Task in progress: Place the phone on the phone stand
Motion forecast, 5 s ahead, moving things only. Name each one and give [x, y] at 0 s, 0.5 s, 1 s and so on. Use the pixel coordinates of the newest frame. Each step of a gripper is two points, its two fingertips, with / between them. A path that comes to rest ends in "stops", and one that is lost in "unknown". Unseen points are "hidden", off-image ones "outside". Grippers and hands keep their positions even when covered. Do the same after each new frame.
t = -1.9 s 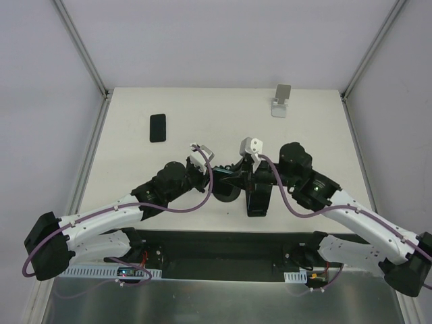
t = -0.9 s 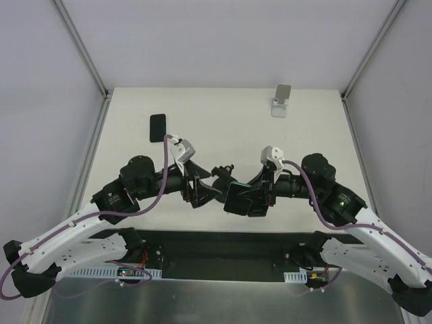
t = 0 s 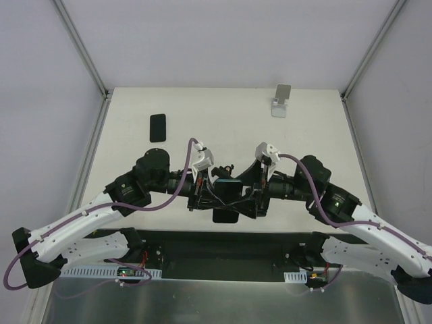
teal-edged phone: [227, 201] [225, 198] [227, 201] [221, 201] [181, 183] [175, 189] [178, 190] [191, 192] [198, 187] stops
robot's left gripper: [227, 204]/[227, 205] [226, 200]/[226, 201] [229, 190]/[229, 194] [226, 188]/[226, 189] [181, 170]/[182, 171] [175, 177]/[176, 178] [177, 178]/[178, 179] [191, 180]/[192, 181] [203, 176]/[204, 177] [199, 170]/[200, 171] [201, 172]/[201, 172]
robot's right gripper: [225, 205]/[230, 183] [219, 210]/[219, 207] [220, 213]/[220, 212] [218, 219]/[221, 201] [224, 184]/[243, 180] [223, 181]/[236, 181] [227, 179]/[232, 179] [231, 178]/[235, 175] [229, 179]/[239, 172] [232, 179]/[243, 176] [233, 176]/[237, 175]

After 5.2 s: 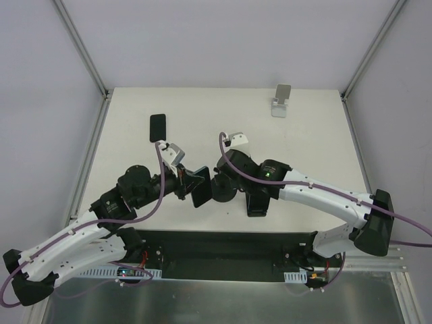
teal-edged phone: [201, 187] [222, 192] [235, 186] [236, 184] [229, 182] [224, 177] [222, 175] [216, 171] [217, 194] [229, 198] [230, 195]
black round-base phone stand: [223, 186] [222, 186] [220, 190] [217, 193] [219, 191] [225, 186] [225, 185] [211, 184] [215, 204] [226, 205] [228, 204]
robot's left gripper: [203, 176]/[204, 177] [226, 188]/[226, 189] [241, 174]/[240, 175] [241, 179]/[240, 181] [236, 176]/[236, 178] [227, 164]/[228, 165] [228, 165]/[229, 166] [216, 157]/[217, 158] [221, 191]/[222, 192] [234, 191]/[234, 192] [235, 188]/[235, 189]
robot's right gripper: [236, 175]/[236, 175] [238, 172]/[238, 172] [237, 172]/[238, 172] [231, 176]/[231, 176] [231, 175]/[231, 174] [237, 173]/[238, 172] [237, 176]/[243, 175] [227, 184]/[247, 174] [248, 178]/[268, 168] [253, 181]/[274, 171] [256, 181]/[277, 172]

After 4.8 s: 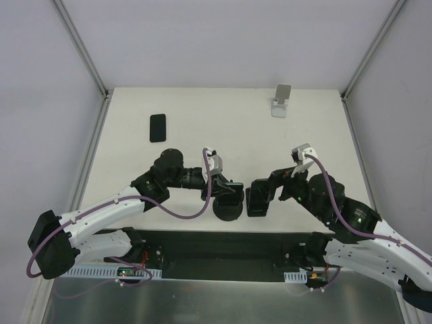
robot's left gripper: [236, 188]/[236, 190] [234, 184]/[235, 190] [207, 159]/[218, 180] [181, 132]/[202, 138] [173, 96]/[193, 95] [182, 113]/[197, 114] [189, 114]/[202, 115] [189, 113]/[202, 114] [186, 111]/[200, 113] [173, 115]/[190, 113] [126, 126]/[145, 111]
robot's right gripper: [256, 180]/[277, 171] [256, 181]/[277, 172] [256, 183]/[277, 173] [262, 160]/[287, 157] [275, 87]/[297, 94] [272, 87]/[291, 91] [273, 89]/[293, 92] [275, 90]/[292, 92] [275, 90]/[289, 90] [273, 59]/[291, 59] [194, 111]/[215, 107]

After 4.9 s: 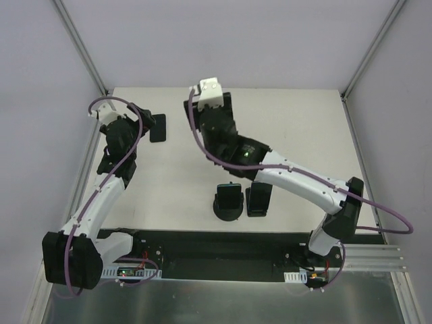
robot's left gripper: [128, 124]/[148, 110] [108, 136]/[129, 120] [106, 138]/[127, 122] [105, 130]/[129, 116] [106, 130]/[130, 115] [108, 129]/[132, 115] [110, 128]/[134, 115] [116, 132]/[140, 122] [152, 120]/[174, 116] [150, 127]/[171, 125] [147, 131]/[166, 130]
robot's right gripper: [199, 103]/[220, 99] [166, 162]/[188, 159] [177, 184]/[196, 185] [182, 188]/[200, 189] [183, 188]/[200, 189] [181, 190]/[201, 190] [173, 187]/[197, 182] [172, 132]/[201, 122] [258, 112]/[283, 105] [269, 125]/[292, 119] [266, 126]/[287, 119]

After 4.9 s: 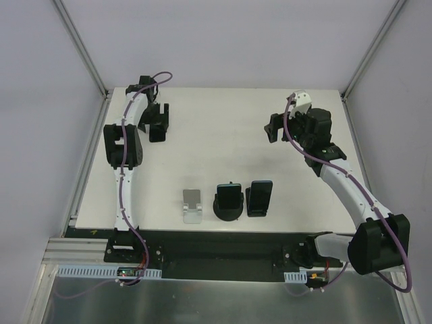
black phone: [158, 128] [158, 129] [157, 139] [157, 145] [157, 148] [156, 154] [160, 160] [164, 167] [181, 181] hidden hidden
robot's left gripper: [147, 131]/[166, 130] [152, 133]/[166, 133] [148, 146]/[167, 146] [148, 141]/[167, 141] [153, 144]/[167, 144] [151, 149]/[166, 150] [149, 142]/[165, 142] [147, 153]/[166, 151] [174, 175]/[192, 177] [178, 183]/[196, 184] [180, 185]/[199, 184]

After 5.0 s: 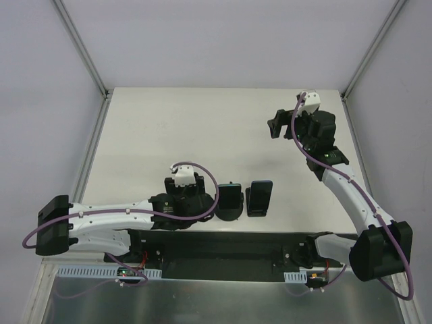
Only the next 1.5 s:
robot's left gripper: [181, 185]/[199, 185] [183, 187]/[201, 187] [184, 188]/[210, 190] unknown
robot's right gripper: [269, 121]/[292, 116] [269, 121]/[292, 117] [280, 123]/[304, 123] unknown

